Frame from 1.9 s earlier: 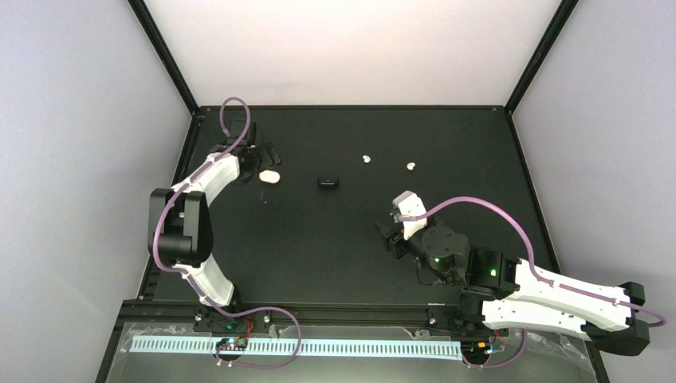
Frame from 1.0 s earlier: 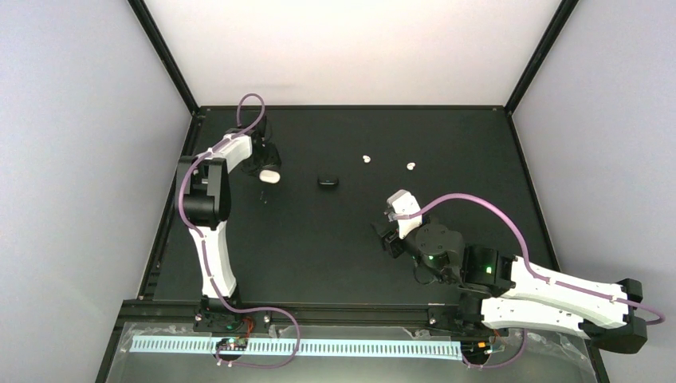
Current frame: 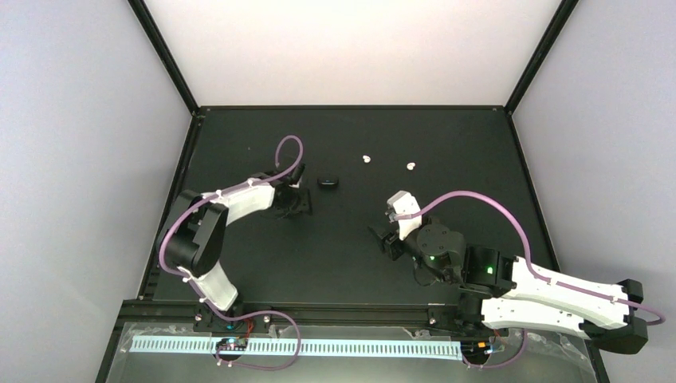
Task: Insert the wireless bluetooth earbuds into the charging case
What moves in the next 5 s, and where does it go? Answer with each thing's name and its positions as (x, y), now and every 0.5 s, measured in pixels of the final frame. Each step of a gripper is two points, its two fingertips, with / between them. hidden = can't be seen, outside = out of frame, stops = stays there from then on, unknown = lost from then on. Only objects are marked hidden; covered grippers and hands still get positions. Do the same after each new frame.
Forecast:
white earbud charging case: hidden (293, 204) hidden hidden hidden hidden (345, 208) (360, 214) (356, 219) (351, 218) (350, 217)
left gripper: (299, 199)/(287, 211) (286, 185)/(277, 199) (270, 195)/(263, 212) (264, 199)/(259, 217) (265, 199)/(260, 217) (266, 199)/(261, 217) (291, 201)/(283, 215) (327, 209)/(331, 220) (343, 212)/(349, 221) stops
right gripper: (386, 214)/(368, 226) (367, 210)/(350, 220) (319, 202)/(304, 212) (298, 199)/(285, 208) (297, 200)/(287, 208) (306, 206)/(296, 214) (340, 206)/(332, 215) (365, 210)/(357, 220) (361, 215)/(353, 225) (356, 214)/(348, 225) (354, 212)/(346, 226)

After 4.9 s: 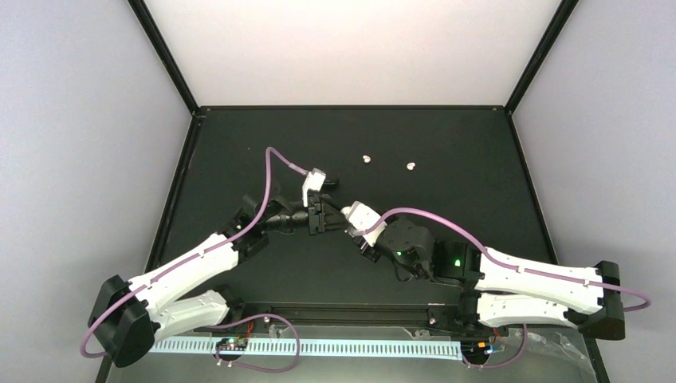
white earbud charging case: (350, 217) (350, 217) (332, 217) (328, 225) (321, 236) (316, 236) (314, 232) stops
left gripper: (346, 213)/(354, 222) (345, 213)/(353, 222) (330, 214)/(335, 224) (326, 221)/(330, 233) (318, 231)/(322, 244) stops
right gripper: (354, 213)/(346, 225) (353, 211)/(342, 230) (368, 200)/(355, 234) (355, 217)/(348, 252) (343, 216)/(335, 250) (338, 211)/(327, 244) (336, 207)/(323, 238) (339, 202)/(325, 233) (343, 193)/(327, 223) (343, 193)/(327, 222) (335, 202)/(324, 229)

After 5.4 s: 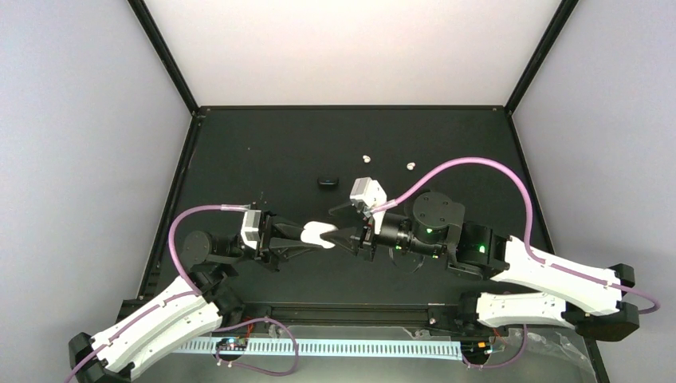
white earbud charging case: (319, 235) (320, 237) (321, 236) (323, 235) (324, 233) (341, 250) (367, 275) (379, 286) (379, 286) hidden hidden
left gripper: (316, 232)/(320, 246) (316, 234)/(322, 250) (318, 233)/(324, 249) (320, 230)/(326, 247) (321, 224)/(329, 246) (323, 217)/(329, 244) (312, 206)/(323, 236) (305, 205)/(321, 230) (302, 211)/(323, 227) (302, 213)/(322, 229) (298, 209)/(319, 226)
right gripper: (328, 211)/(320, 235) (327, 212)/(321, 230) (325, 217)/(322, 228) (326, 218)/(325, 225) (329, 216)/(328, 222) (339, 216)/(335, 224) (362, 220)/(347, 234) (375, 241)/(358, 256) (381, 270)/(366, 280) (384, 281)/(371, 291) (375, 269)/(366, 280)

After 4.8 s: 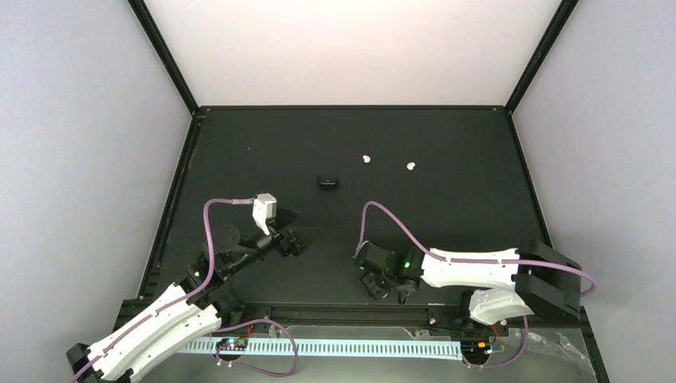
white earbud charging case: hidden (356, 250) (353, 259) (354, 268) (354, 268) (364, 253) (383, 231) (397, 210) (379, 197) (368, 188) (368, 187)
left gripper: (302, 213)/(322, 229) (289, 200)/(314, 221) (304, 217)/(309, 262) (334, 239)/(321, 286) (349, 243)/(332, 288) (353, 229)/(333, 269) (354, 203)/(328, 235) (357, 181)/(326, 205) (364, 179)/(345, 194) (368, 178)/(355, 188) (367, 177)/(357, 186)
right gripper: (382, 281)/(373, 292) (360, 244)/(352, 255) (356, 249)/(353, 267) (356, 258)/(357, 278) (356, 257)/(356, 277) (363, 240)/(363, 264) (377, 215)/(377, 246) (386, 191)/(386, 227) (371, 178)/(368, 213) (361, 170)/(357, 203) (360, 168)/(357, 203)

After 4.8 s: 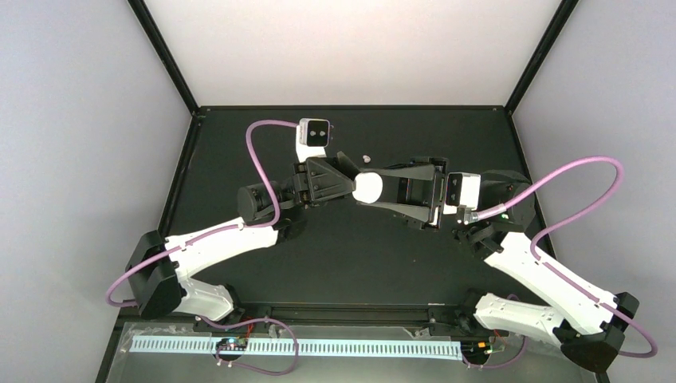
white earbud charging case: (368, 187) (369, 186) (371, 185) (342, 176) (340, 175) (341, 204) (345, 213) (350, 217) (359, 220) (358, 216) (357, 214)
left gripper: (368, 178)/(356, 187) (366, 177)/(358, 185) (365, 175)/(358, 183) (337, 167)/(328, 176) (334, 168)/(328, 177) (335, 197)/(334, 207) (340, 206)/(339, 217) (346, 208)/(345, 220) (353, 203)/(345, 226) (354, 207)/(352, 221) (353, 206)/(353, 221)
right gripper: (360, 169)/(357, 203) (361, 167)/(357, 202) (362, 164)/(357, 200) (361, 154)/(352, 195) (366, 158)/(354, 204) (364, 178)/(354, 213) (361, 192)/(353, 218) (358, 205)/(352, 222) (365, 212)/(359, 224) (363, 209)/(358, 221) (361, 206)/(356, 219)

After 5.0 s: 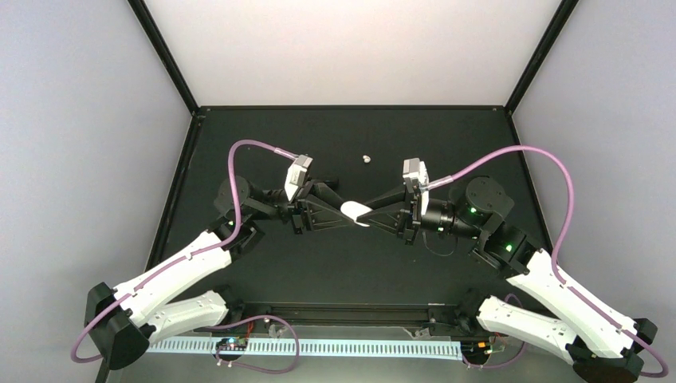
right gripper: (361, 206)/(356, 219) (360, 206)/(355, 218) (361, 203)/(356, 217) (364, 198)/(358, 218) (368, 194)/(360, 217) (370, 191)/(361, 214) (373, 187)/(363, 207) (368, 189)/(359, 206) (367, 192)/(360, 206) (368, 194)/(364, 206) (369, 196)/(367, 205)

